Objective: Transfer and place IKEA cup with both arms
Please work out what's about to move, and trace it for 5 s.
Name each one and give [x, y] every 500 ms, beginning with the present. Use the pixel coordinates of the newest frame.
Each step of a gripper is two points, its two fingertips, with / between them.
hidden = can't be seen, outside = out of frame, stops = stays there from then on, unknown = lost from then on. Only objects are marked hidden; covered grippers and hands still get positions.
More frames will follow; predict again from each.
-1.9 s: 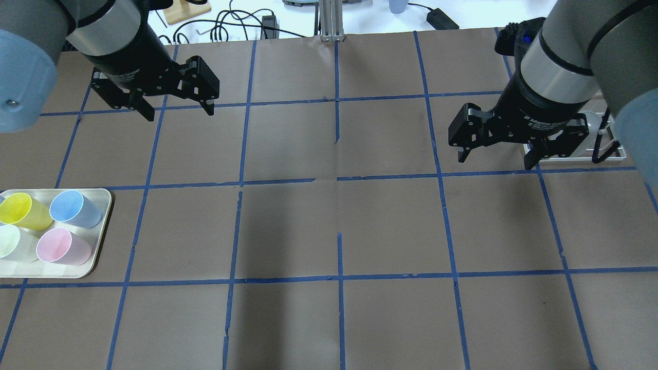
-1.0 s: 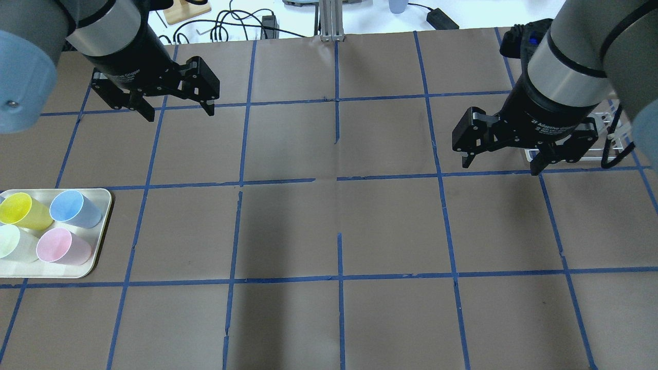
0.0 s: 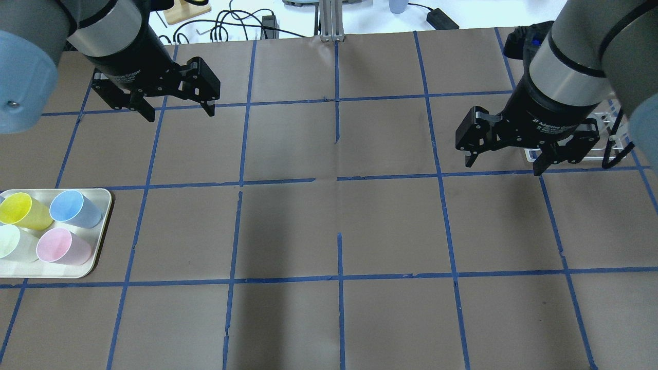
robot's right gripper: [472, 161]/[533, 169] [478, 157]/[539, 165] [498, 134]/[558, 143] [569, 119]/[627, 123] [576, 108]/[626, 107] [576, 115]/[621, 113] [573, 118]/[615, 116] [571, 119]/[611, 118] [566, 121]/[605, 120] stops

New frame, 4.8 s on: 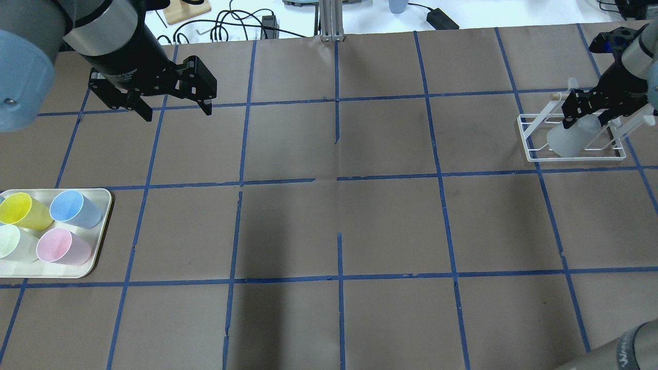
white plastic cup: [574, 136] [586, 127] [595, 119] [559, 109] [514, 95] [427, 65] [375, 52] [345, 63] [328, 66] stops
robot's left gripper: [152, 118]/[207, 112] [152, 118]/[207, 112] [152, 118]/[207, 112] [158, 119]/[211, 110] [169, 115]/[211, 88] [207, 109]/[229, 66] [236, 96]/[239, 44] [253, 76]/[246, 19] [293, 86]/[292, 29] [292, 83]/[291, 25] [294, 77]/[293, 17]
robot's right gripper: [569, 122]/[600, 121] [577, 116]/[607, 115] [601, 100]/[635, 98] [605, 88]/[642, 87] [511, 76]/[536, 86] [424, 40]/[439, 64] [388, 30]/[393, 62] [356, 45]/[362, 78] [338, 46]/[344, 80] stops

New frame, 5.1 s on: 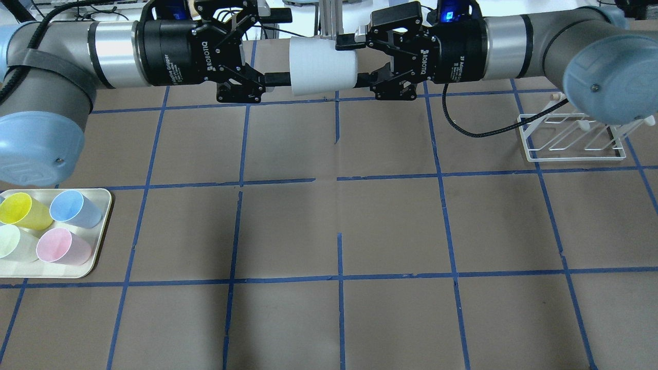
white plastic cup: [323, 66] [323, 66] [323, 66] [326, 70] [324, 74] [290, 76] [240, 100] [157, 132] [69, 154] [18, 177] hidden
robot's left gripper: [295, 77]/[294, 17] [302, 69]/[302, 28] [326, 64]/[327, 47] [331, 63]/[332, 50] [331, 56]/[331, 53] [307, 49]/[308, 46] [258, 89]/[260, 87] [186, 130]/[188, 129] [89, 154]/[91, 154] [22, 180]/[24, 180] outside
robot's right gripper: [336, 46]/[343, 80] [336, 46]/[343, 80] [336, 46]/[343, 80] [338, 39]/[346, 82] [339, 37]/[346, 80] [356, 33]/[365, 82] [396, 58]/[417, 99] [438, 93]/[479, 123] [460, 127]/[516, 142] [449, 138]/[508, 148] [457, 123]/[514, 132]

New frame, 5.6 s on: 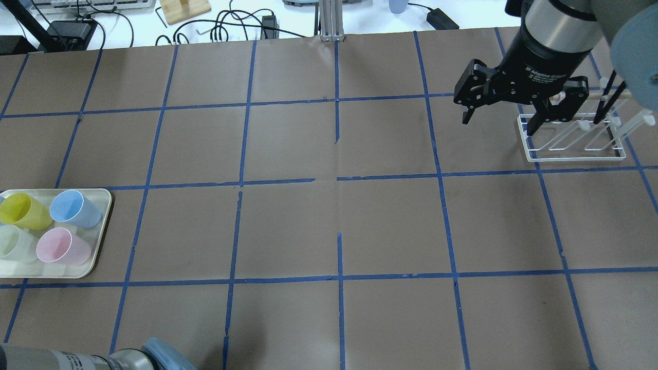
robot's left gripper: outside outside outside outside outside outside outside outside [28, 158]/[79, 165] [107, 144]/[162, 142] [152, 125]/[206, 121]
robot's right gripper: [468, 119]/[527, 130] [473, 118]/[533, 128] [481, 117]/[543, 126] [479, 117]/[540, 127] [470, 133]/[532, 144] [472, 135]/[533, 146] [472, 134]/[534, 146] stops

